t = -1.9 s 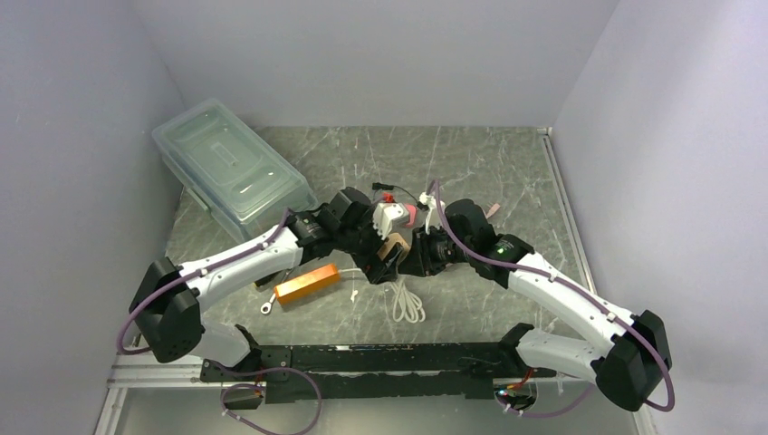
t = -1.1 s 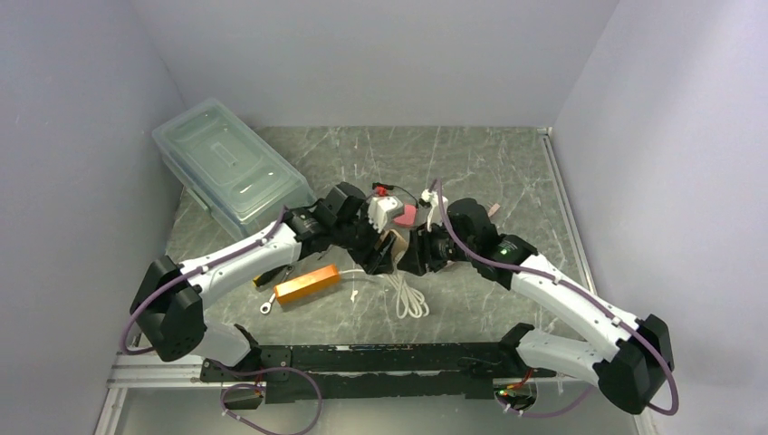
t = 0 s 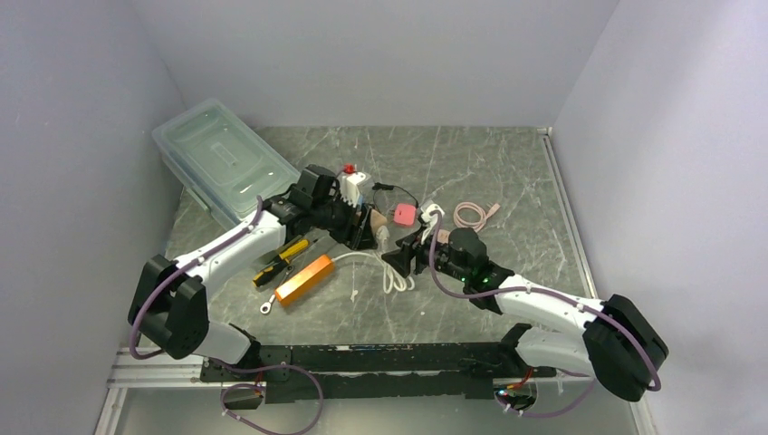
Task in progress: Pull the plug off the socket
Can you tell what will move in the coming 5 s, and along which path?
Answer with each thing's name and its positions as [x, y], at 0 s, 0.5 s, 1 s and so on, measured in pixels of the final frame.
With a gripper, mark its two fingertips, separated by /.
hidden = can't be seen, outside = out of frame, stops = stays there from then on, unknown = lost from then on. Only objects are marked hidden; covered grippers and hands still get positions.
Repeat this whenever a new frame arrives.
tan cube socket: [374, 222] [383, 237] [383, 238] [383, 238] [386, 235] [385, 234] [386, 232] [380, 230] [370, 220] [371, 220] [378, 230]
white plug with cord: [383, 234] [390, 247] [391, 248] [392, 248] [395, 243] [393, 244] [394, 242] [388, 240] [379, 231] [379, 229] [385, 240]
robot's left gripper: [363, 236]/[377, 246] [370, 251]/[384, 262] [369, 245]/[383, 257] [366, 247]/[380, 259] [369, 245]/[382, 257] [369, 246]/[383, 256] [371, 242]/[385, 252] [364, 244]/[377, 253] [354, 232]/[369, 239] [355, 233]/[370, 241] [363, 244]/[377, 254]

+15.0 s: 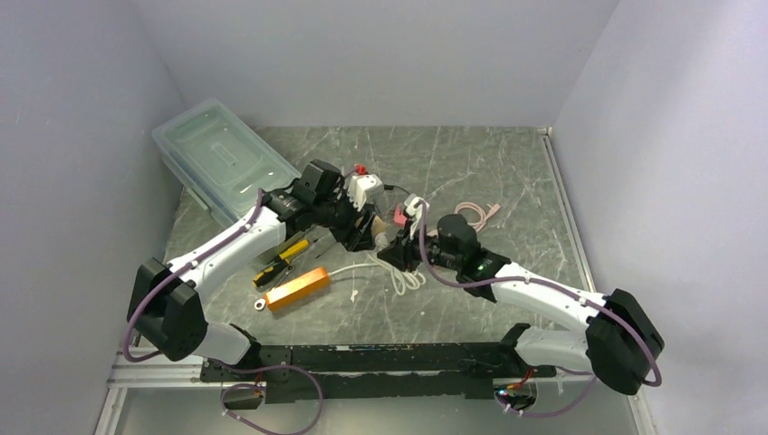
tan cube socket: [374, 228] [374, 228] [378, 224] [376, 229] [365, 222] [369, 227] [375, 232] [380, 233] [384, 232] [385, 234] [387, 244]
white plug with cord: [382, 242] [384, 242] [388, 238] [384, 241] [372, 234] [377, 239] [383, 244] [388, 243] [393, 241] [395, 244] [398, 254]
robot's left gripper: [363, 232]/[374, 246] [365, 234]/[376, 247] [370, 230]/[379, 245] [364, 235]/[376, 246] [346, 227]/[361, 237] [357, 241]/[372, 251] [359, 242]/[374, 254] [366, 241]/[379, 254] [371, 236]/[382, 250] [372, 241]/[383, 254] [376, 248]/[388, 265]
robot's right gripper: [378, 255]/[381, 250] [382, 252]/[386, 248] [387, 251]/[389, 247] [385, 252]/[389, 248] [384, 250]/[400, 238] [378, 253]/[389, 243] [377, 255]/[386, 248] [385, 253]/[389, 250] [390, 249]/[394, 245] [391, 252]/[395, 249] [394, 260]/[399, 256]

